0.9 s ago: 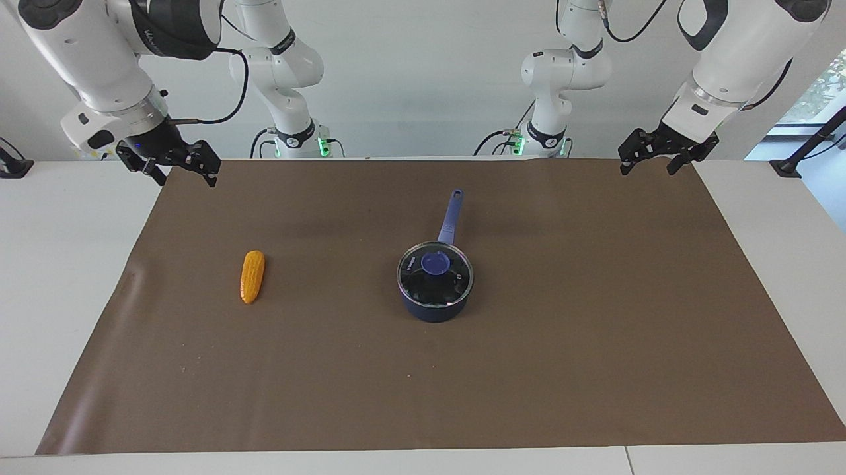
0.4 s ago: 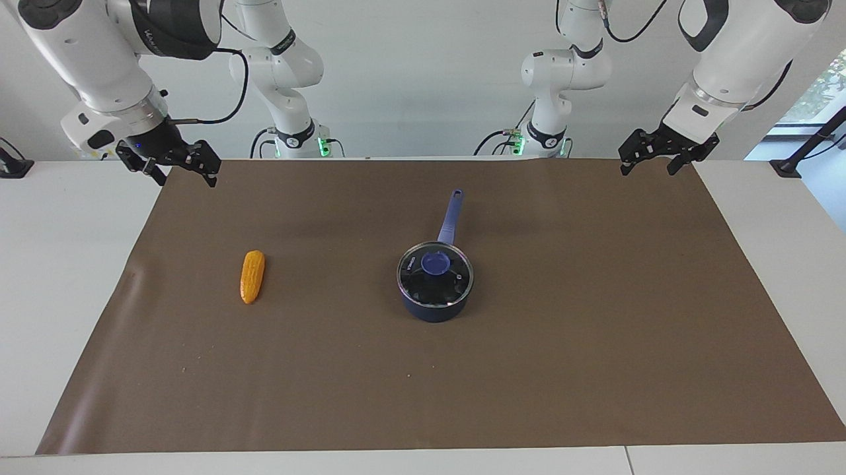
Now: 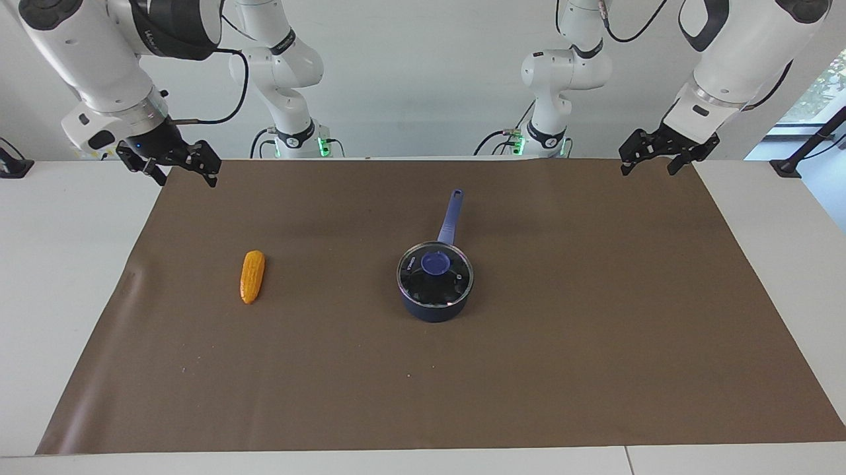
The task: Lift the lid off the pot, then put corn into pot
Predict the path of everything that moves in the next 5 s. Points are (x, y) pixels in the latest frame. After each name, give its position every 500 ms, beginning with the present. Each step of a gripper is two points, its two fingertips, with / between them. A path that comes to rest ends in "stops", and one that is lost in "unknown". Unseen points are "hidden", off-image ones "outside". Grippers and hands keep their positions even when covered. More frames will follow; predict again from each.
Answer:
yellow corn cob: (252, 276) (252, 276) (252, 276) (252, 276) (252, 276) (252, 276) (252, 277) (252, 277) (258, 277) (257, 273) (328, 266)
glass lid with blue knob: (435, 273) (435, 273) (435, 273) (435, 273) (435, 273) (435, 273) (435, 273) (435, 273) (435, 273) (435, 265) (558, 260)
robot's left gripper: (627, 172)/(670, 171) (560, 188)/(603, 185) (430, 235)/(471, 232) (418, 254)/(458, 251) (418, 265)/(457, 262) (418, 268)/(456, 265) (419, 268)/(453, 266) (420, 267)/(447, 266) (419, 267)/(447, 265) (430, 244)/(459, 242) (547, 246)/(578, 243)
robot's right gripper: (164, 182)/(212, 184) (175, 214)/(220, 215) (221, 248)/(255, 248) (229, 258)/(259, 258) (240, 266)/(269, 265) (242, 264)/(269, 264) (245, 265)/(267, 264) (248, 265)/(265, 264) (251, 263)/(269, 262) (251, 256)/(269, 255) (320, 256)/(339, 253)

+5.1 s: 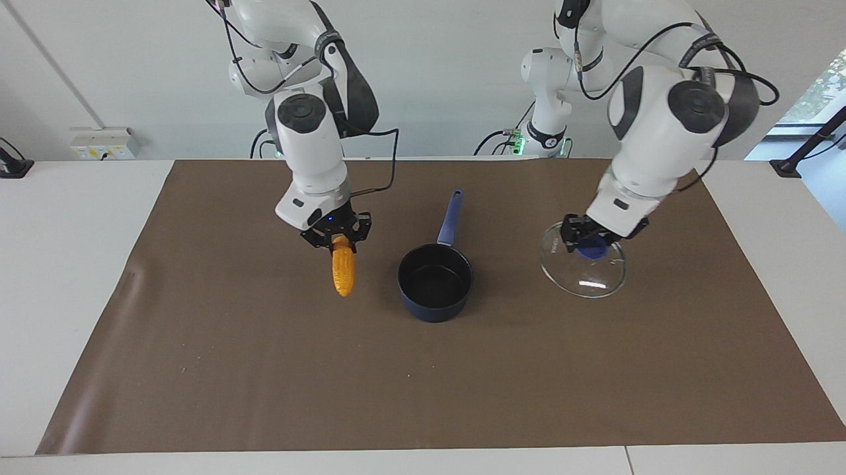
yellow corn cob: (342, 265) (430, 277) (434, 278) (433, 280) stops
glass lid with blue knob: (583, 260) (645, 274) (638, 278) (629, 281) stops
robot's left gripper: (571, 249)/(602, 247) (639, 264)/(667, 264) (627, 273)/(652, 274) (619, 273)/(644, 274) (616, 274)/(644, 275) (619, 271)/(655, 272) (638, 230)/(680, 230) (639, 183)/(682, 182) (627, 171)/(671, 171) (617, 173)/(659, 173) (624, 169)/(667, 167)
robot's right gripper: (334, 254)/(353, 252) (419, 264)/(437, 262) (423, 270)/(440, 269) (423, 268)/(440, 267) (410, 268)/(445, 267) (285, 244)/(332, 243) (190, 195)/(241, 195) (183, 179)/(231, 179) (183, 178)/(231, 178) (172, 175)/(220, 176) (168, 173)/(215, 175)

